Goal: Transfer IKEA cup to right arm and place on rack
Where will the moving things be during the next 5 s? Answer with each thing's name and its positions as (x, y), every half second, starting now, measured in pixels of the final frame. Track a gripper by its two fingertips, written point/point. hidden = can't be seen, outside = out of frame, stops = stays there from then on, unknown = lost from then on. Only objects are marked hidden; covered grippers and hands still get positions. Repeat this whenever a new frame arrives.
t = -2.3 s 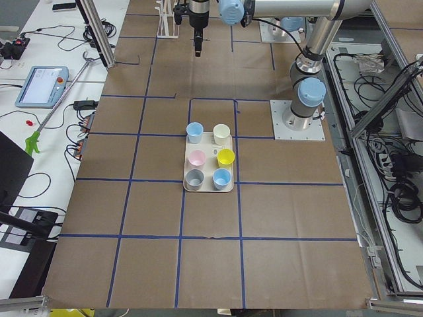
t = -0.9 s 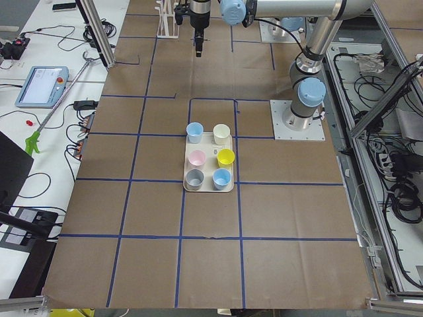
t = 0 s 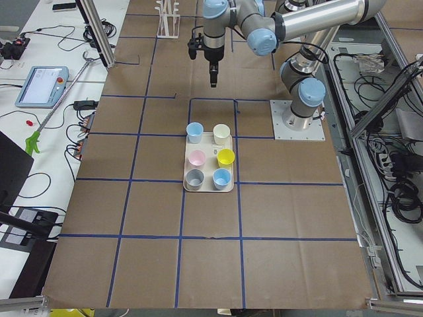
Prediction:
light blue cup: (195, 133) (195, 133) (195, 133) (195, 133) (195, 133) (195, 133) (195, 133) (195, 133) (194, 131) (189, 124) (182, 110)
robot's left gripper: (214, 87)/(214, 73) (229, 112)/(228, 97) (227, 117)/(226, 101) (217, 123)/(216, 107) (203, 124)/(204, 109) (196, 131)/(198, 117) (195, 133)/(197, 119) (195, 131)/(196, 123) (195, 127)/(195, 126) (192, 114)/(192, 114) (189, 95)/(189, 95)

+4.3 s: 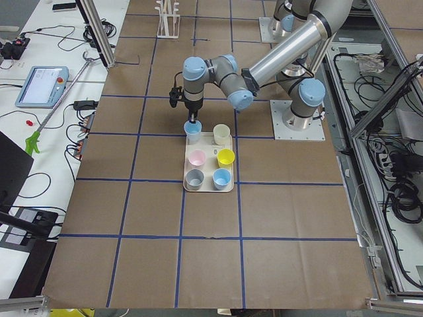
light blue cup: (193, 131) (185, 117) (178, 103) (157, 82) (156, 63) (159, 45) (165, 40) (171, 37) (178, 34) stops
robot's left gripper: (194, 123)/(194, 123) (191, 101)/(191, 100) (179, 94)/(179, 94) (158, 74)/(158, 74) (156, 62)/(156, 62) (165, 40)/(166, 40) (173, 32)/(173, 31) (181, 32)/(181, 32) stops
robot's right gripper: outside outside (189, 1)/(193, 0) outside/(192, 6) outside/(191, 6) outside/(189, 8) (178, 1)/(189, 15) (175, 8)/(184, 21) (172, 15)/(182, 27) (174, 19)/(185, 30) (173, 22)/(184, 33)

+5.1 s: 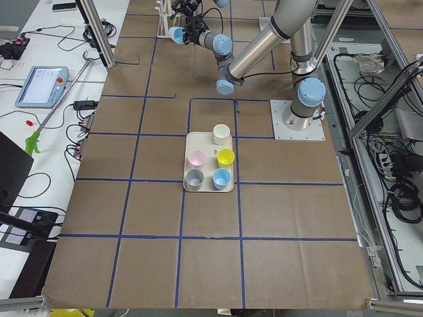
robot's left gripper: (184, 31)/(184, 31) (184, 31)/(184, 31) (184, 31)/(185, 31) (184, 31)/(185, 31) (185, 31)/(185, 30) (183, 31)/(186, 29) (179, 35)/(190, 25) (178, 38)/(189, 27) (173, 50)/(185, 36) (164, 67)/(173, 51) (157, 79)/(160, 62)
robot's right gripper: (172, 22)/(183, 34) (172, 26)/(182, 36) (171, 28)/(182, 39) (170, 31)/(181, 41) (170, 33)/(179, 41) (172, 33)/(180, 41) (172, 33)/(180, 41) (165, 26)/(172, 34) (154, 11)/(159, 17) outside outside

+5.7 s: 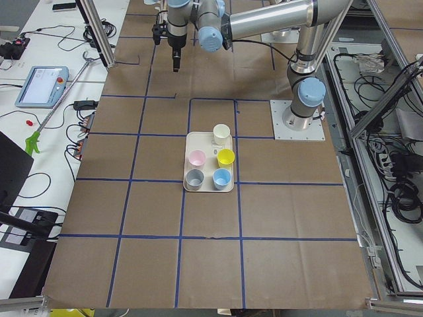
light blue cup: (150, 0) (153, 2) (155, 3) (157, 10) (158, 14) stops
robot's left gripper: (177, 71)/(176, 57) (194, 59)/(193, 46) (197, 57)/(196, 43) (198, 57)/(197, 44) (204, 79)/(204, 65) (224, 110)/(223, 94) (228, 123)/(226, 107) (224, 130)/(223, 114) (219, 133)/(219, 117) (221, 134)/(220, 119) (222, 133)/(221, 122)
robot's right gripper: outside outside (152, 3)/outside (153, 4)/outside (152, 2)/outside outside outside (152, 1)/(152, 8) (155, 6)/(158, 19) stops

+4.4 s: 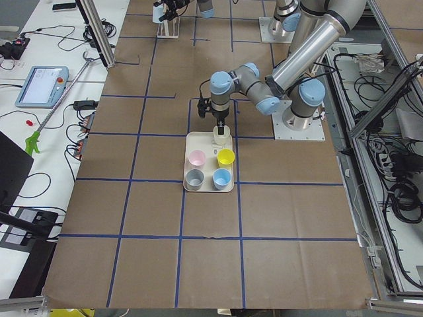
cream cup: (221, 134) (221, 134) (220, 134) (220, 134) (202, 119) (182, 102) (162, 84) (160, 67) (158, 49) (159, 43) (161, 41)
robot's left gripper: (221, 134)/(220, 119) (221, 133)/(221, 121) (222, 129)/(222, 128) (220, 129)/(220, 129) (207, 111)/(207, 111) (189, 91)/(189, 91) (164, 79)/(165, 78) (157, 65)/(158, 65) (162, 46)/(163, 45) (170, 36)/(171, 36) (170, 38)/(171, 38)
robot's right gripper: (155, 8)/(160, 22) (155, 8)/(160, 21) (155, 7)/(160, 21) (155, 7)/(160, 21) (155, 7)/(160, 20) (154, 7)/(159, 21) (154, 7)/(160, 21) (156, 8)/(162, 24) (158, 10)/(165, 27) (159, 15)/(168, 31) (162, 20)/(171, 35)

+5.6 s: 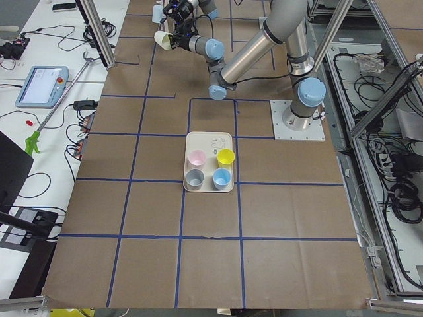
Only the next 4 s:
robot's right gripper: (162, 25)/(172, 39) (161, 26)/(170, 39) (159, 26)/(168, 39) (159, 29)/(169, 42) (157, 31)/(167, 44) (156, 33)/(166, 46) (157, 34)/(167, 47) (157, 37)/(165, 47) (158, 38)/(165, 47)

